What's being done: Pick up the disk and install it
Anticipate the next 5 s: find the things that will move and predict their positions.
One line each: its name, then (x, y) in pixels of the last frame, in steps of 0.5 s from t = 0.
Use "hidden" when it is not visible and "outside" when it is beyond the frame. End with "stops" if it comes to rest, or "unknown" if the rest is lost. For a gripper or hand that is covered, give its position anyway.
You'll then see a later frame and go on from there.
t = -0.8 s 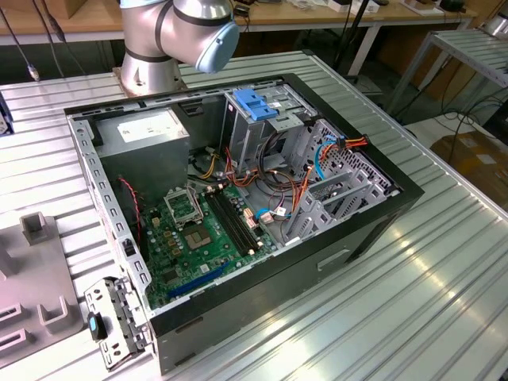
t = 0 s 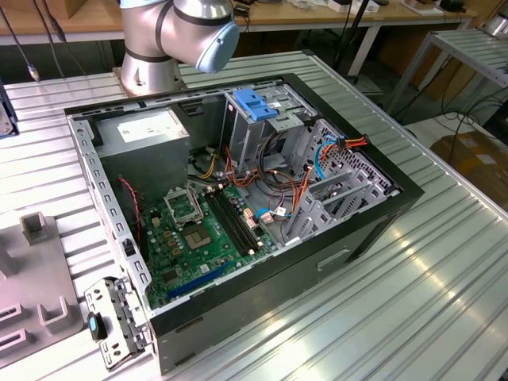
hard disk in blue caddy: (6, 114) (7, 109) (10, 101) (12, 94) (14, 89) (16, 83) (18, 79) (21, 75) (25, 71) (29, 69) (32, 68)

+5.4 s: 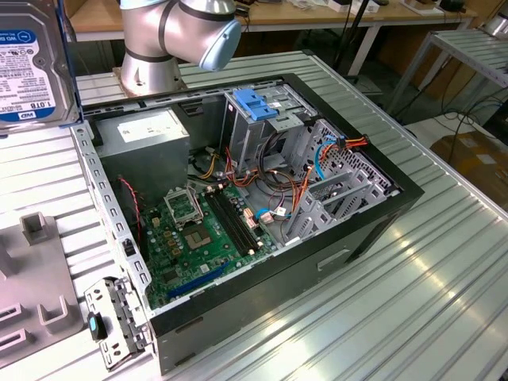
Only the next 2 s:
hard disk in blue caddy: (34, 67) (37, 66) (40, 65) (43, 64) (46, 63)

